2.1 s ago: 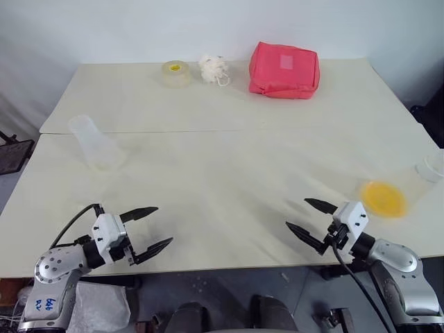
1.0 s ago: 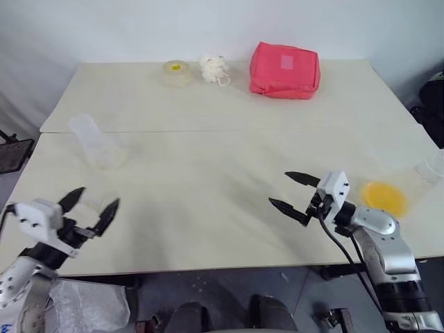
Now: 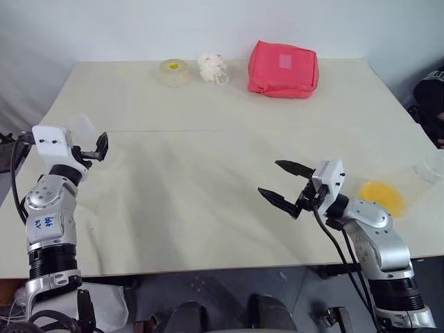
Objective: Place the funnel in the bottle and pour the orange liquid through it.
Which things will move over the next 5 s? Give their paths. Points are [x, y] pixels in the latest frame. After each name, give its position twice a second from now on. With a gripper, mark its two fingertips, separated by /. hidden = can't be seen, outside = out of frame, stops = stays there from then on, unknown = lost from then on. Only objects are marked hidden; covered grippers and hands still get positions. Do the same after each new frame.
small frosted plastic bottle: [98, 145] [98, 144] [150, 137] [212, 151] [247, 178] [246, 181] stops
left gripper: [67, 132]/[105, 132] [73, 129]/[105, 128] [141, 118]/[161, 125] [212, 131]/[224, 145] [250, 157]/[258, 175] [241, 152]/[251, 180] [185, 136]/[199, 160] [90, 175]/[122, 190] [54, 195]/[92, 202] [54, 197]/[89, 198] [61, 198]/[78, 198]
right gripper: [275, 162]/[257, 188] [275, 161]/[258, 186] [287, 162]/[269, 188] [300, 168]/[280, 193] [308, 174]/[285, 198] [311, 176]/[287, 200] [310, 179]/[289, 206] [287, 178]/[278, 211] [278, 178]/[272, 211] stops

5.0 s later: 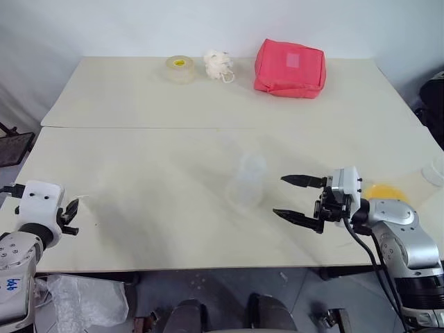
small frosted plastic bottle: [246, 182] [246, 182] [246, 182] [246, 182] [246, 182] [246, 182] [245, 181] [244, 173] [248, 170] stops
clear plastic funnel: [87, 197] [90, 187] [162, 133] [210, 127] [234, 140] [238, 145] [238, 149] [240, 147] [253, 145] stops
left gripper: [61, 198]/[78, 198] [71, 187]/[75, 187] [154, 130]/[158, 132] [204, 125]/[206, 127] [229, 142]/[231, 142] [233, 145]/[235, 146] [234, 147]/[236, 148] [232, 143]/[234, 147] [229, 132]/[234, 138] [207, 115]/[215, 128] [194, 123]/[204, 149]
right gripper: [280, 178]/[273, 210] [281, 176]/[273, 207] [288, 169]/[277, 200] [296, 174]/[280, 204] [301, 180]/[282, 210] [303, 182]/[283, 211] [306, 183]/[284, 212] [307, 184]/[284, 212] [315, 182]/[290, 209] [351, 184]/[319, 205] [412, 193]/[371, 205]

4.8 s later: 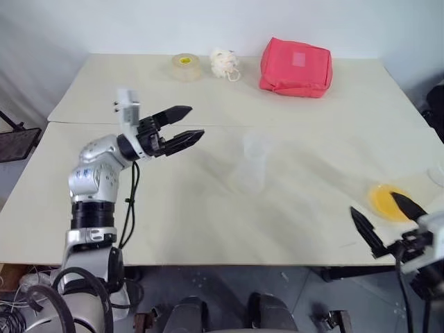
large clear conical flask: [404, 189] [404, 189] [404, 189] [404, 189] [402, 186] [384, 174] [334, 138] [307, 107] [300, 91] [300, 82] [302, 73]
left gripper: [192, 108]/[205, 131] [197, 145]/[202, 177] [195, 153]/[201, 185] [197, 154]/[205, 186] [196, 154]/[203, 185] [193, 151]/[201, 184] [194, 146]/[202, 178] [196, 143]/[203, 176] [199, 143]/[206, 176] [200, 142]/[207, 176] [202, 139]/[209, 173]
right gripper: [391, 192]/[350, 207] [443, 195]/[401, 202] [443, 176]/[426, 177] [443, 165]/[420, 165] [443, 156]/[415, 156] [419, 144]/[389, 150] [330, 106]/[308, 130] [282, 91]/[268, 124] [267, 93]/[262, 125] [262, 94]/[262, 125] [261, 89]/[264, 119]

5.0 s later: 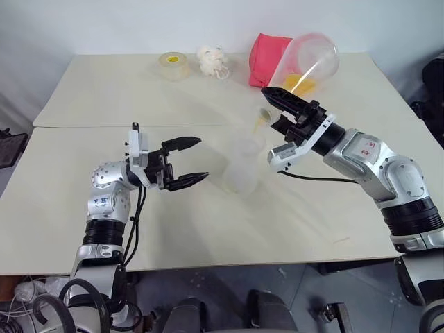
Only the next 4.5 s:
large clear conical flask: [302, 73] [294, 78] [293, 74] [293, 71] [293, 66] [292, 63] [297, 64] [310, 95] [323, 126] [331, 145]
left gripper: [202, 139]/[209, 173] [202, 139]/[209, 173] [202, 140]/[209, 173] [202, 140]/[209, 173] [203, 140]/[210, 173] [203, 140]/[210, 173] [204, 138]/[212, 170] [201, 135]/[212, 165] [199, 133]/[212, 159] [196, 136]/[210, 160]
right gripper: [261, 89]/[264, 119] [255, 101]/[262, 127] [254, 101]/[262, 125] [253, 101]/[262, 123] [252, 100]/[261, 122] [250, 99]/[260, 120] [263, 89]/[267, 113] [306, 98]/[294, 114] [349, 106]/[321, 114] [377, 101]/[339, 106]

